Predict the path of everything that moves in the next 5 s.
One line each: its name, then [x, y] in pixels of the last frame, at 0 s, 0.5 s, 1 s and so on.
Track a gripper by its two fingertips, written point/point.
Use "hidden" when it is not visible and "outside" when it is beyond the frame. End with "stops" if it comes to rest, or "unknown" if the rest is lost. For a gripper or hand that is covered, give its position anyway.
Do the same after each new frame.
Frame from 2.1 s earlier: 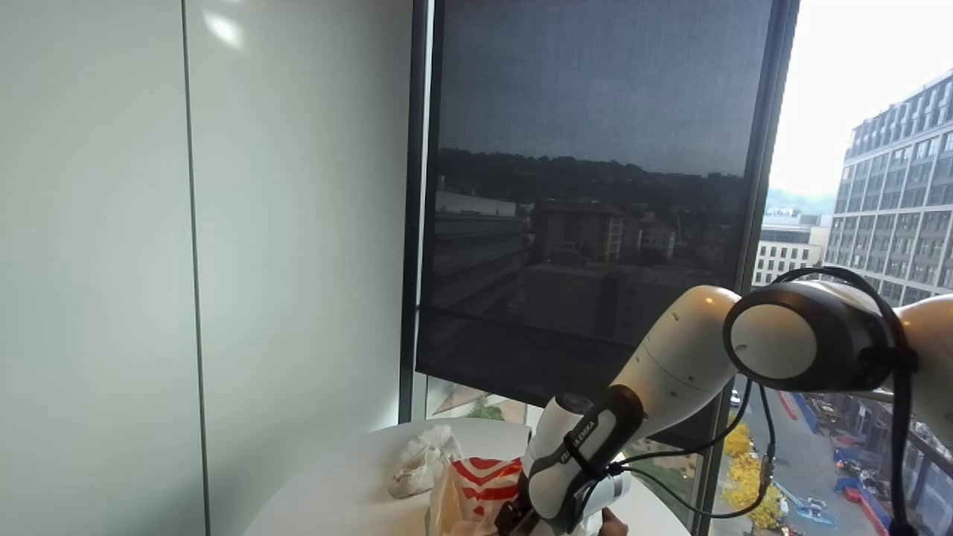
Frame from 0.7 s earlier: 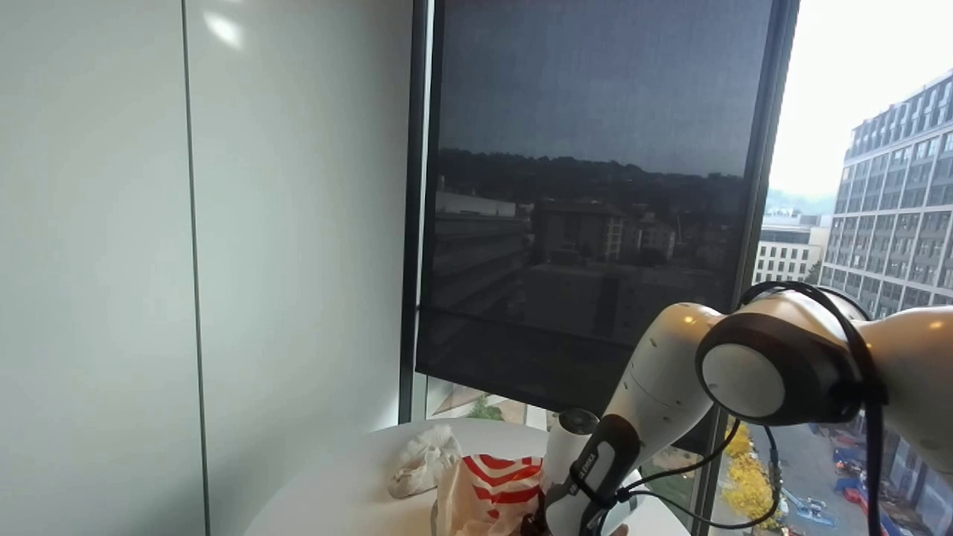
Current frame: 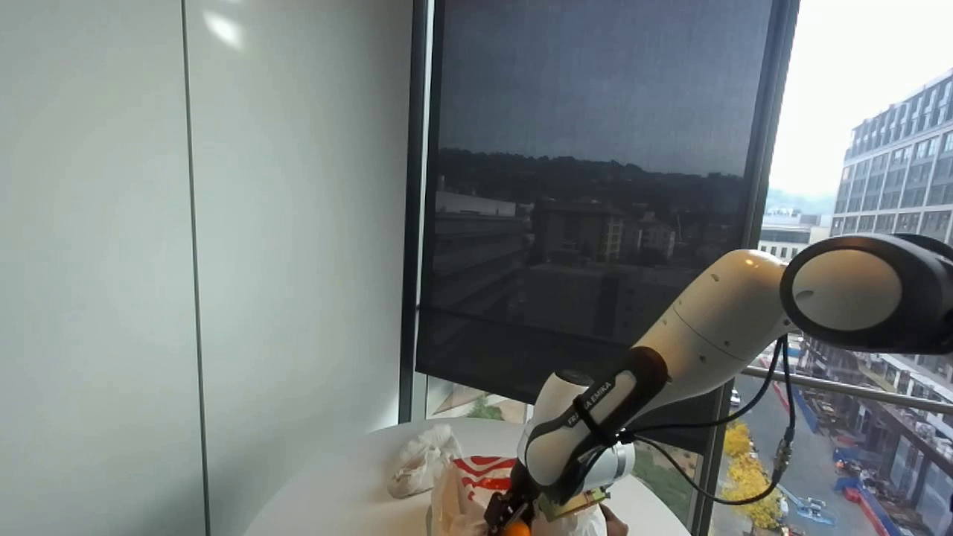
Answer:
gripper: [521, 527]/outside outside outside outside outside outside outside [526, 531]/outside [534, 534]/outside [521, 494]/[496, 522] [521, 492]/[495, 517]

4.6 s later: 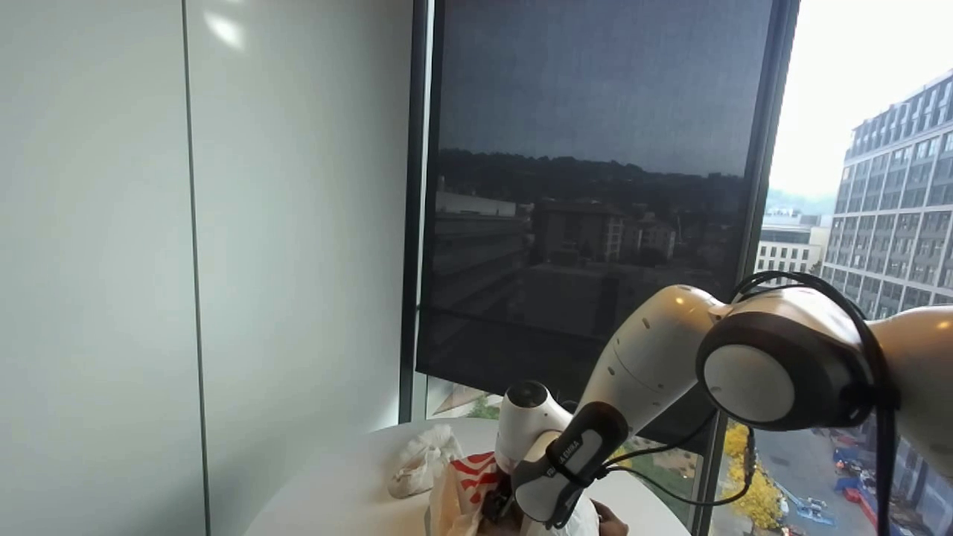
gripper: [521, 492]/[496, 519] [520, 491]/[492, 514] [520, 488]/[489, 502] [516, 486]/[484, 493] [508, 483]/[488, 486] [511, 476]/[479, 480] [509, 483]/[476, 489] [504, 477]/[482, 482] [503, 481]/[482, 486] [512, 491]/[491, 500] [518, 489]/[497, 503]

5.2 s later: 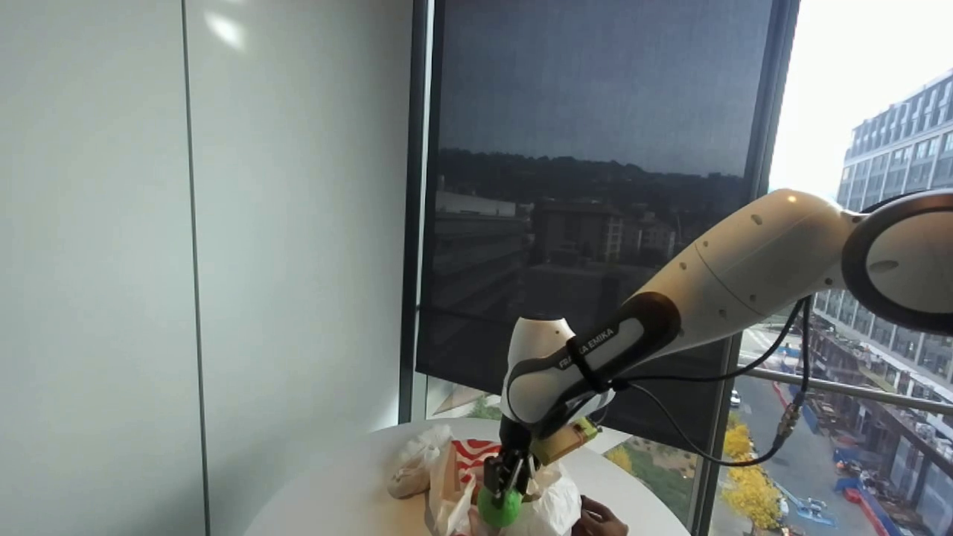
gripper: [520, 491]/[499, 504] outside outside outside [519, 509]/outside [510, 496]/[488, 521] [501, 493]/[479, 516] [503, 485]/[480, 505] [495, 480]/[470, 498] [487, 498]/[469, 512] [482, 498]/[471, 507]

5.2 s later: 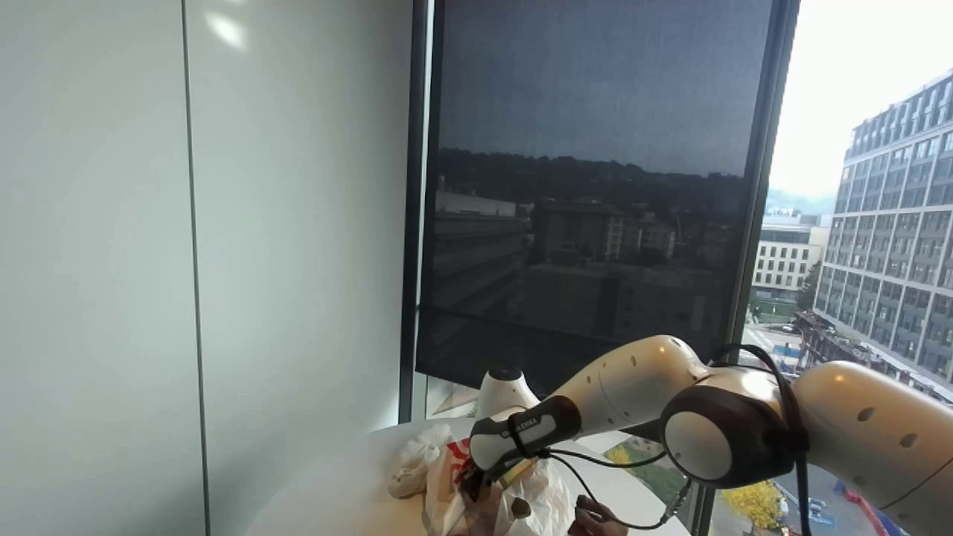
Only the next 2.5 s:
gripper: [487, 490]/[475, 499] [506, 508]/[493, 517] outside outside outside [565, 526]/outside

